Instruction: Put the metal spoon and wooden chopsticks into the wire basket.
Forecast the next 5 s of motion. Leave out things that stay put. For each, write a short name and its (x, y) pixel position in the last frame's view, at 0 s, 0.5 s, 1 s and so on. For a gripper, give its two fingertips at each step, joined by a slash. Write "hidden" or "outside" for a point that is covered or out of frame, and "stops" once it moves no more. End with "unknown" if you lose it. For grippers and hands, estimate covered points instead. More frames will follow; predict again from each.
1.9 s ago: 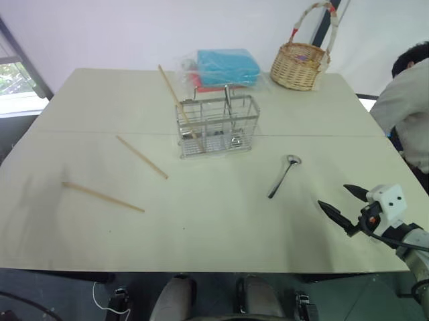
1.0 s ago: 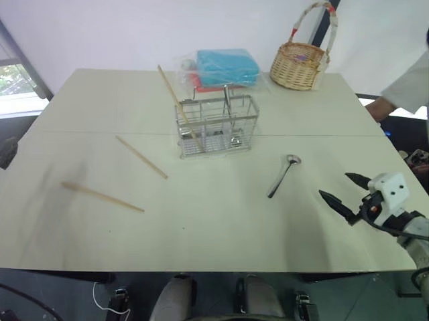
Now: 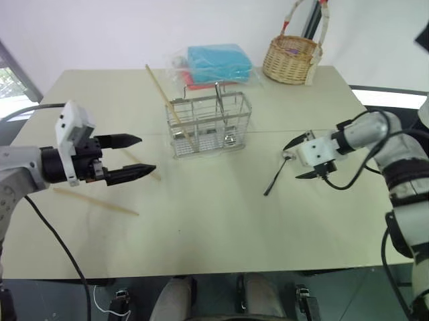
metal spoon: (280, 172) (278, 172) (276, 172) (276, 168) (248, 80) (231, 76) (225, 111) (228, 112) stops
wooden chopstick: (96, 201) (95, 201) (92, 202) (91, 202) (93, 201) (96, 199) (96, 199) (99, 198) (103, 195) hidden hidden
left gripper: (142, 140)/(157, 167) (149, 144)/(163, 173) (152, 138)/(166, 168) (153, 132)/(167, 161) (149, 119)/(163, 148) (145, 101)/(162, 131) (134, 86)/(150, 108) (94, 80)/(101, 81) (56, 163)/(70, 165) (66, 174)/(76, 176) (76, 184)/(80, 185)
right gripper: (283, 149)/(295, 177) (271, 151)/(287, 171) (278, 161)/(284, 167) (277, 162)/(280, 165) (246, 97)/(246, 100) (233, 86)/(230, 91) (243, 90)/(232, 106) (257, 99)/(255, 128) (249, 138)/(251, 167) (250, 144)/(250, 172) (252, 148)/(250, 176)

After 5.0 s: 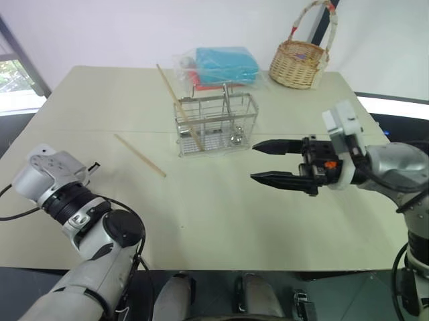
wooden chopstick: hidden (101, 28) (156, 44) (203, 98) (200, 102) (206, 102) stops
wooden chopstick: (141, 155) (145, 154) (143, 155) (140, 155) (139, 156) (143, 154) (142, 154) (143, 127) (146, 58) (176, 32) (203, 96)
left gripper: (76, 184)/(80, 185) outside outside (187, 27)/(210, 27) (134, 0)/(160, 0) (86, 103)/(109, 110) (107, 131)/(122, 134) (122, 142)/(127, 143) outside (166, 0)/(172, 0) (181, 28)/(209, 28)
right gripper: (252, 148)/(250, 176) (258, 134)/(252, 161) (284, 117)/(271, 138) (306, 103)/(288, 120) (301, 103)/(285, 120) (274, 126)/(264, 149) (270, 133)/(260, 155) (269, 136)/(259, 158) (270, 136)/(259, 158) (272, 137)/(261, 158) (279, 132)/(266, 152)

